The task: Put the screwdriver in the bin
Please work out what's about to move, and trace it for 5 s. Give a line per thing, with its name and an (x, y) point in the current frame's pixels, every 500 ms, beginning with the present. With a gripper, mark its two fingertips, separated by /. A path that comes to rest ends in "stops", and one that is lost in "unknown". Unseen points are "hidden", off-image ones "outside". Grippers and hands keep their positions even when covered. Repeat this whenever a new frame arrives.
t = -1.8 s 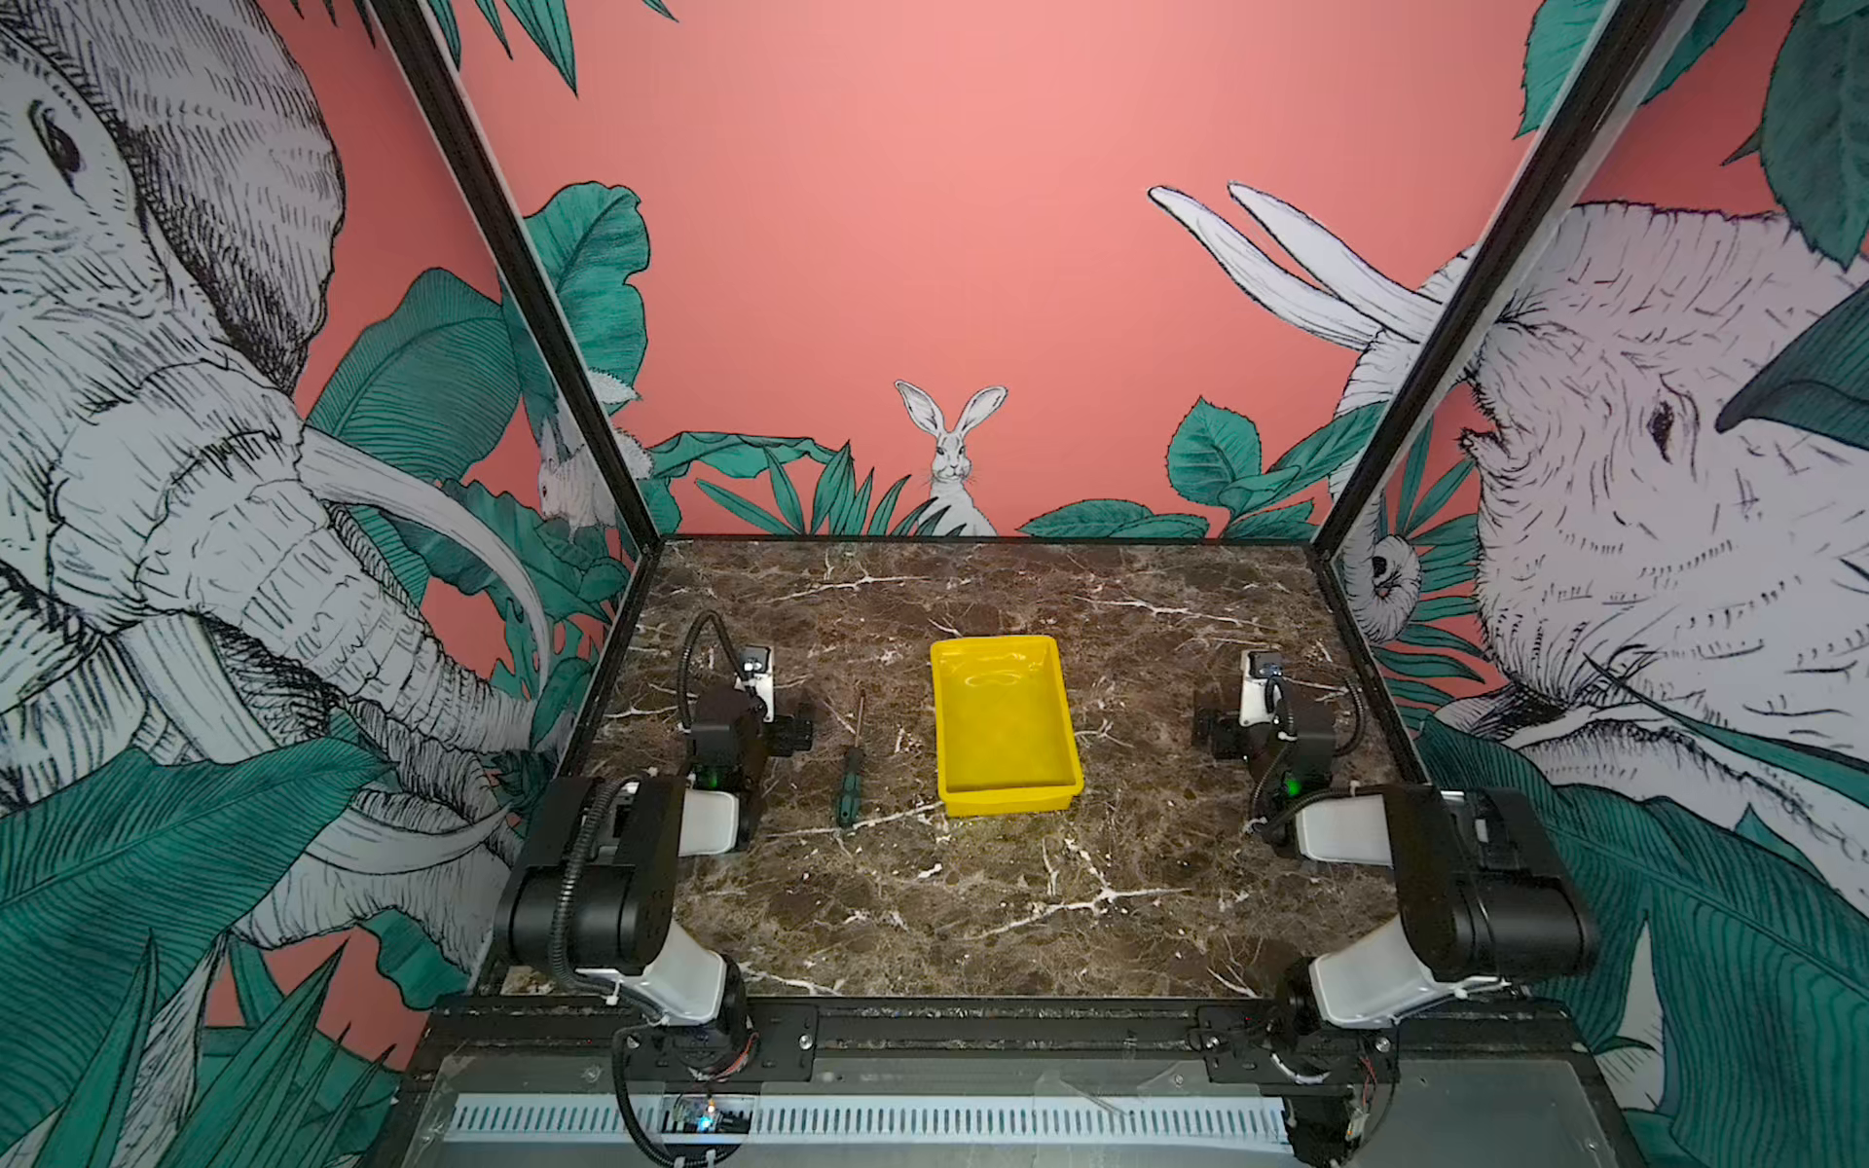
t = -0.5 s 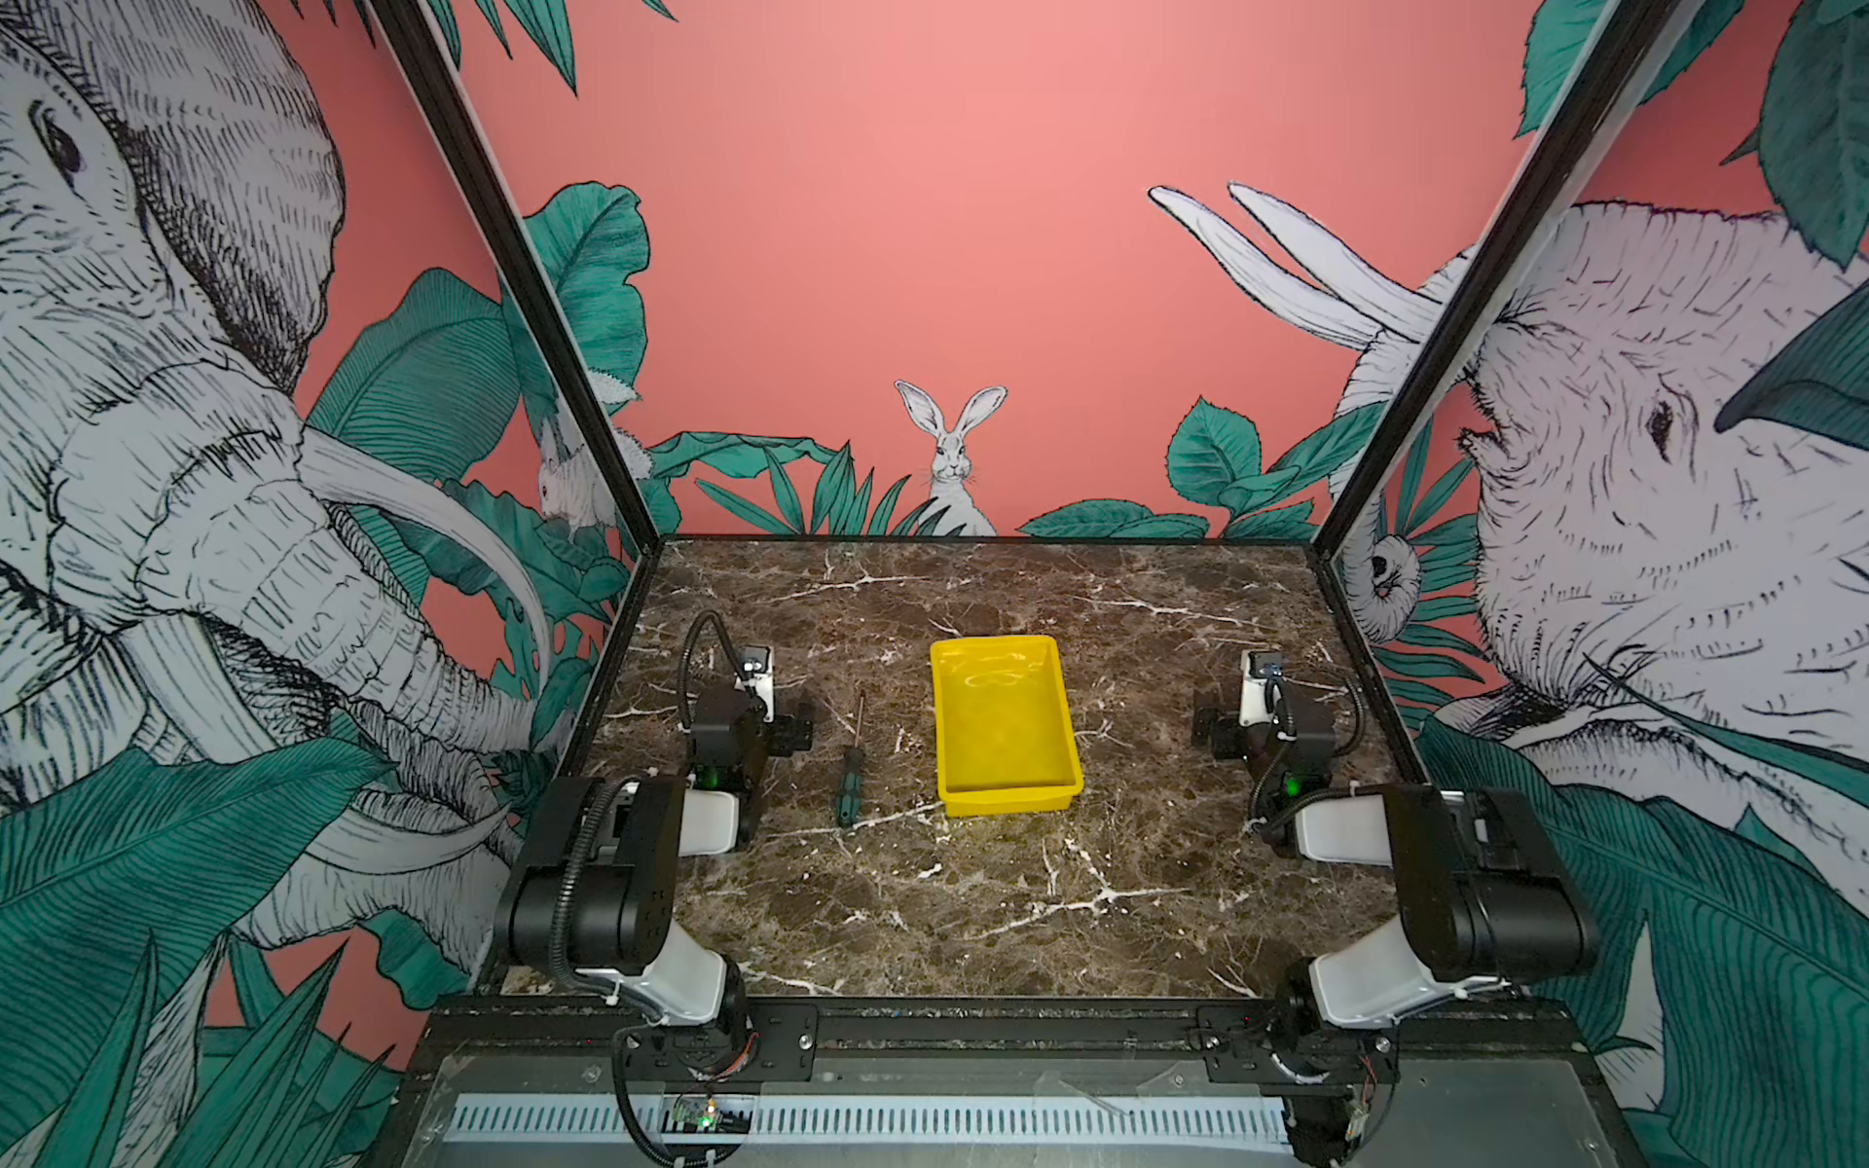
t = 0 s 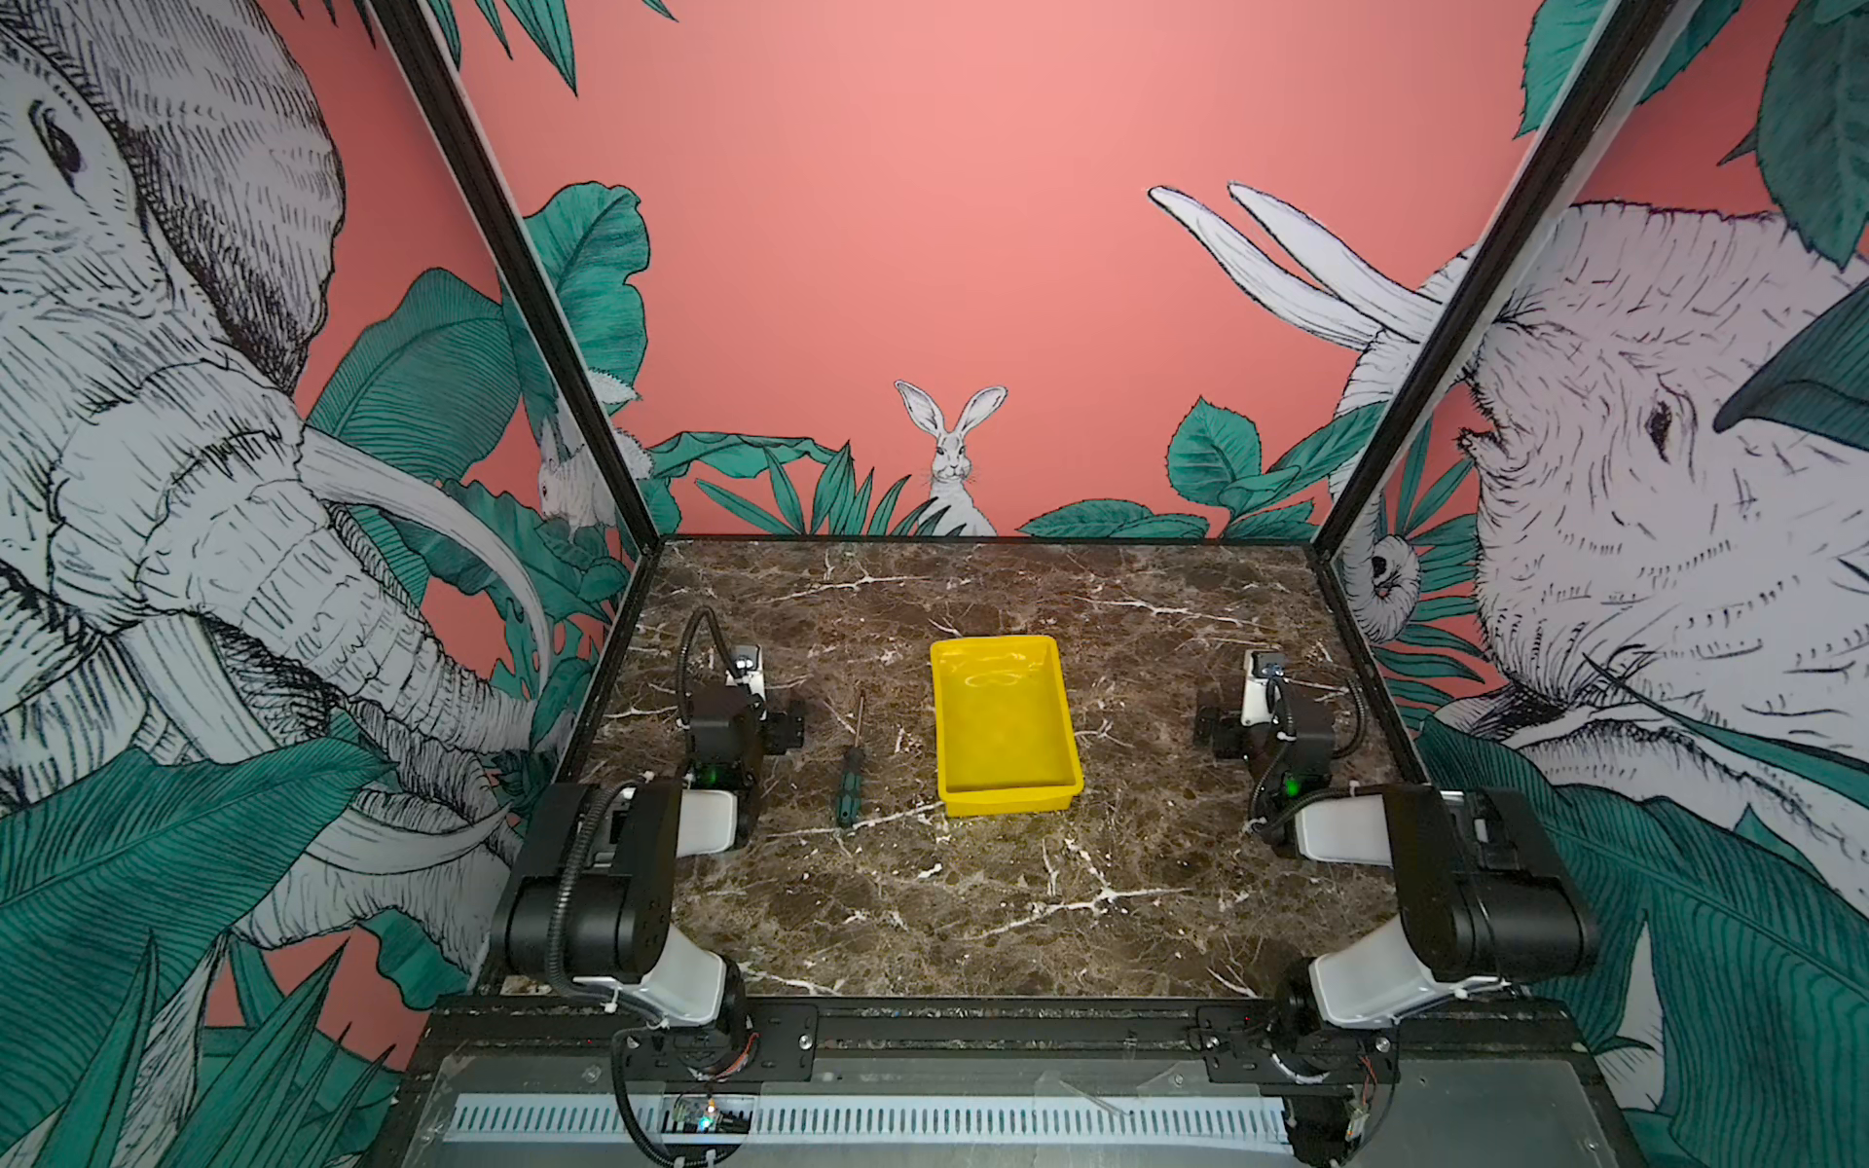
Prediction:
green-handled screwdriver: (853, 765) (853, 765) (853, 765) (853, 765) (853, 765) (860, 767) (863, 768) (858, 765) (851, 760) (921, 711) (982, 720)
left gripper: (800, 739)/(803, 710) (777, 654)/(777, 616) (811, 735)/(827, 718) (835, 803)/(867, 803) (835, 797)/(869, 797) (842, 791)/(874, 791) (845, 790)/(873, 792) (840, 788)/(866, 791) (834, 784)/(860, 786) (902, 736)/(928, 742) (962, 739)/(988, 748)
right gripper: (1200, 742)/(1200, 712) (1221, 707)/(1221, 669) (1200, 744)/(1196, 712) (1197, 780)/(1194, 745) (1193, 771)/(1192, 736) (1191, 766)/(1191, 731) (1193, 770)/(1193, 734) (1195, 777)/(1194, 739) (1197, 782)/(1194, 744) (1199, 789)/(1190, 753) (1206, 802)/(1198, 763)

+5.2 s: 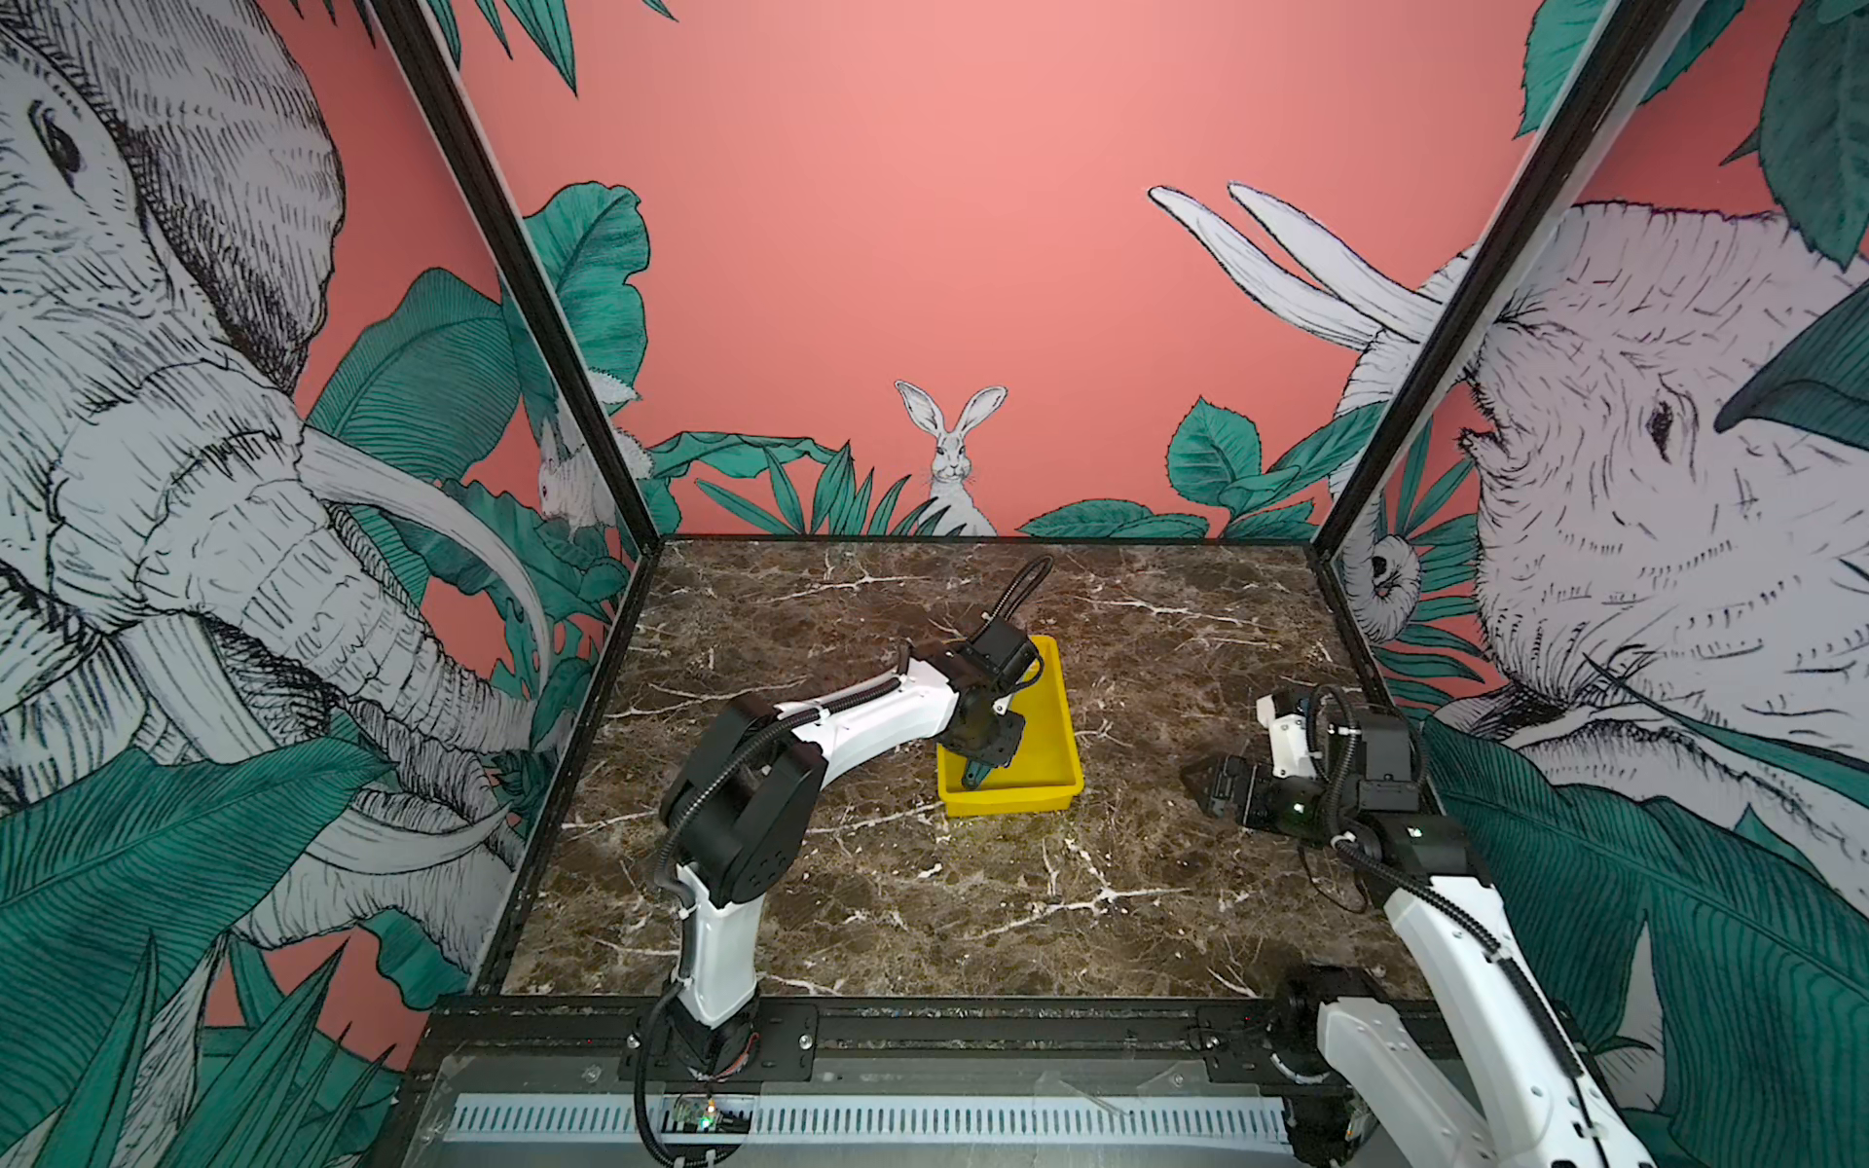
left gripper: (972, 753)/(999, 762) (981, 753)/(1008, 762) (978, 752)/(1012, 764) (985, 746)/(1023, 750) (1031, 721)/(1054, 677) (902, 704)/(914, 666) (826, 727)/(835, 683) (781, 744)/(785, 702) (775, 740)/(773, 699) (788, 739)/(788, 698) (808, 744)/(810, 712)
right gripper: (1209, 809)/(1206, 768) (1209, 809)/(1206, 768) (1207, 812)/(1198, 773) (1207, 813)/(1192, 775) (1209, 803)/(1194, 765) (1229, 748)/(1232, 710) (1226, 736)/(1226, 692) (1220, 750)/(1220, 713) (1205, 767)/(1205, 732) (1195, 741)/(1195, 708) (1192, 741)/(1192, 712)

